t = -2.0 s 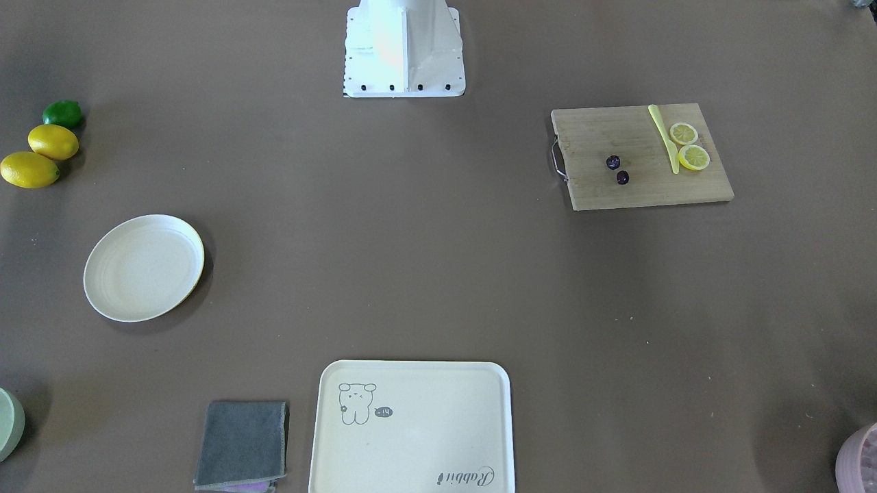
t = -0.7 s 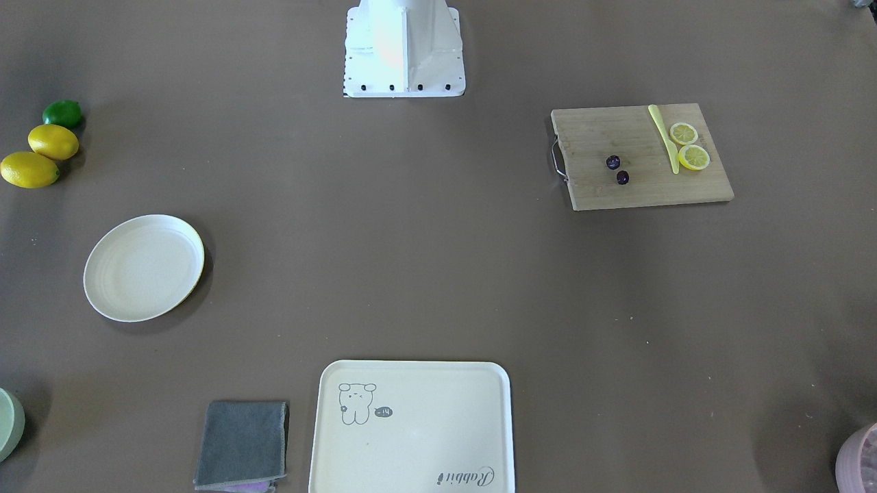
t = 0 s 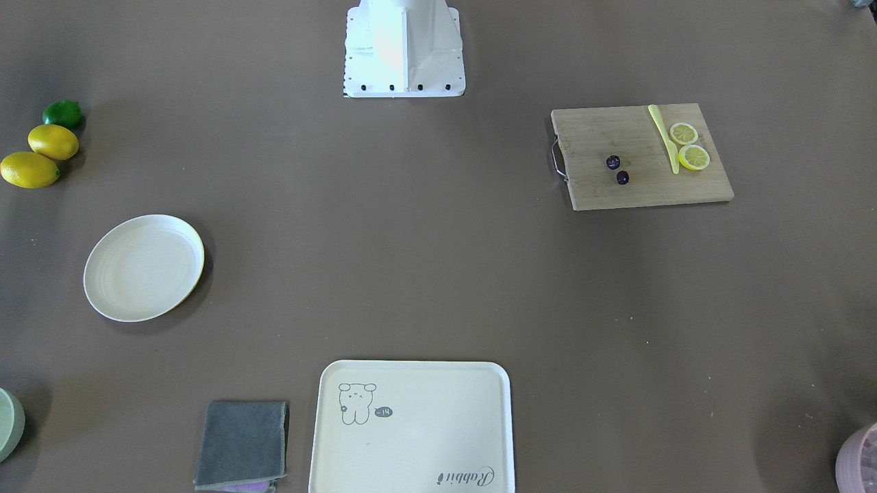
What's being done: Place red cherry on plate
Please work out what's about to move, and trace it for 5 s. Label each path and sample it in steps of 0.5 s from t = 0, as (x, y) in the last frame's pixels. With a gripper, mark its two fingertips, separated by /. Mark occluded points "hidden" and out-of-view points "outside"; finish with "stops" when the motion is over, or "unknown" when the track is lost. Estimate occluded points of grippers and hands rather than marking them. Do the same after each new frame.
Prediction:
round white plate: (144, 268) (144, 268) (144, 268) (144, 268) (144, 268) (144, 268) (157, 263) (195, 254) (297, 242) (400, 231) (441, 232)
robot's left gripper: outside outside outside/(874, 194) stops
robot's right gripper: outside outside (26, 220)/outside (108, 252)/(69, 253) (123, 251)/(91, 251) (119, 255)/(91, 256) (119, 254)/(115, 254) (137, 252)/(135, 252) (239, 246)/(237, 245) (364, 213)/(362, 213) (403, 219)/(387, 216)

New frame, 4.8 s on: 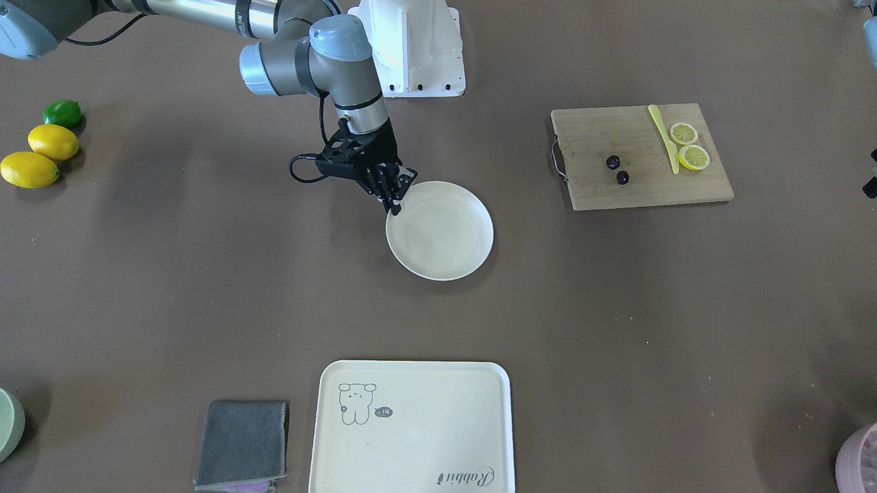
pair of dark red cherries: (618, 170) (618, 170) (618, 170) (618, 170) (618, 170) (615, 169) (605, 168) (588, 171) (533, 198) (477, 225) (445, 240)
robot's left gripper: outside/(871, 197) outside/(849, 196) (760, 182)/(715, 168) (664, 165)/(621, 156) (647, 174)/(611, 169) (632, 180)/(607, 176) (616, 179)/(611, 179) (590, 176)/(585, 175) (511, 199)/(506, 198) (458, 222)/(452, 222) (466, 227)/(428, 221)
robot's right gripper: (397, 211)/(392, 210) (380, 227)/(344, 222) (225, 222)/(167, 217) (37, 209)/outside outside outside outside outside outside stops

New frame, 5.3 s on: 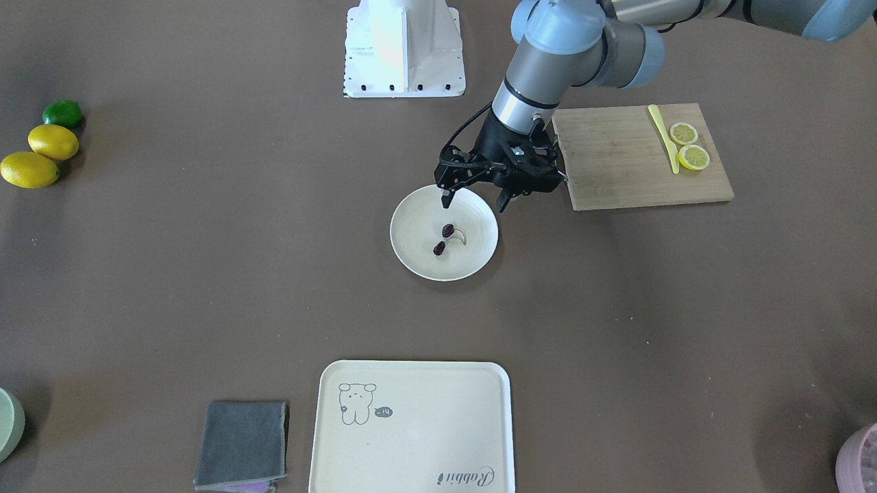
robot's left gripper: (495, 211)/(445, 206) (669, 199)/(603, 195) outside outside outside outside outside outside outside stops

